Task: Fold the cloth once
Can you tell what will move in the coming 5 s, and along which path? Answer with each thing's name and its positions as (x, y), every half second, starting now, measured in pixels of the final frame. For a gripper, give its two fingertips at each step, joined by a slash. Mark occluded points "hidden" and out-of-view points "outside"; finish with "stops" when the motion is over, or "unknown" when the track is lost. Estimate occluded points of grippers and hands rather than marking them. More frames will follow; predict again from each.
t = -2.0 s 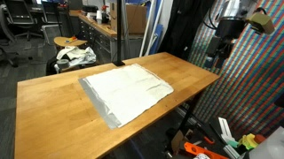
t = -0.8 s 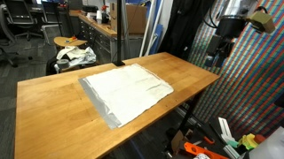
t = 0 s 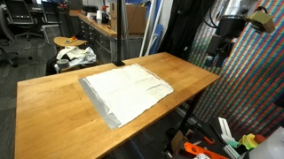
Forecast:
gripper: (218, 67)/(209, 67) (218, 67)/(209, 67) (218, 67)/(209, 67) (218, 67)/(209, 67) (218, 67)/(209, 67) (215, 65)/(204, 66) (205, 57)/(189, 60) (188, 55)/(170, 56) (179, 61)/(164, 61) (177, 67)/(163, 68) (176, 74)/(163, 75)

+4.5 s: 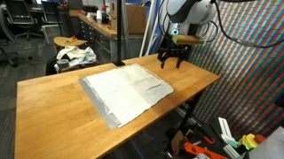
gripper: (177, 68)/(163, 68) (176, 75)/(163, 75) (176, 82)/(163, 82) (174, 87)/(161, 86) (173, 88)/(160, 87) (173, 88)/(160, 87) (171, 89)/(164, 88) (172, 88)/(165, 87) (179, 87)/(167, 87) (184, 89)/(174, 87) (177, 89)/(166, 84)

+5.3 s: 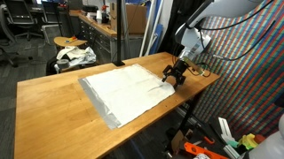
gripper: (174, 89)/(164, 83) (175, 90)/(165, 84) (176, 93)/(168, 85) (172, 91)/(164, 81) (173, 90)/(165, 80) (181, 86)/(174, 76) (176, 85)/(168, 76) (175, 89)/(167, 83) (179, 91)/(171, 87) (180, 92)/(172, 89) (177, 90)/(168, 86)

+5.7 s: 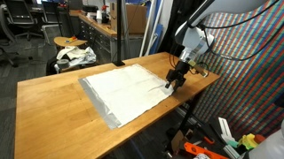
gripper: (174, 92)/(167, 89) (169, 92)/(167, 91) (168, 90)/(167, 90) (166, 88)/(165, 88) (165, 92)/(164, 92) (163, 89)/(163, 89) (161, 82)/(160, 82) (161, 83)/(160, 83) (163, 84)/(162, 84) (165, 79)/(165, 79) (160, 75)/(159, 75)

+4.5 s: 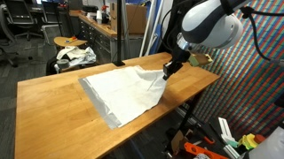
white cloth: (127, 91) (126, 91) (124, 92) (123, 94) (122, 96) stops
gripper: (165, 79)/(165, 79) (160, 75)/(160, 75) (151, 76)/(150, 76) (144, 83)/(143, 84) (139, 99)/(138, 99) (135, 117)/(135, 119) (134, 118)/(128, 130) (148, 101)/(139, 115) (160, 90)/(150, 101) (165, 91)/(155, 101) (164, 93)/(153, 102)

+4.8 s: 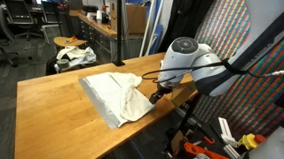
gripper: (164, 93)/(154, 103) (162, 94)/(150, 102) (157, 100)/(144, 108) (161, 87)/(148, 94) (164, 82)/(150, 88) (156, 81)/(142, 88) (150, 92)/(135, 100) (154, 101)/(141, 110) (157, 104)/(145, 113) (160, 102)/(147, 111) (162, 100)/(150, 109)

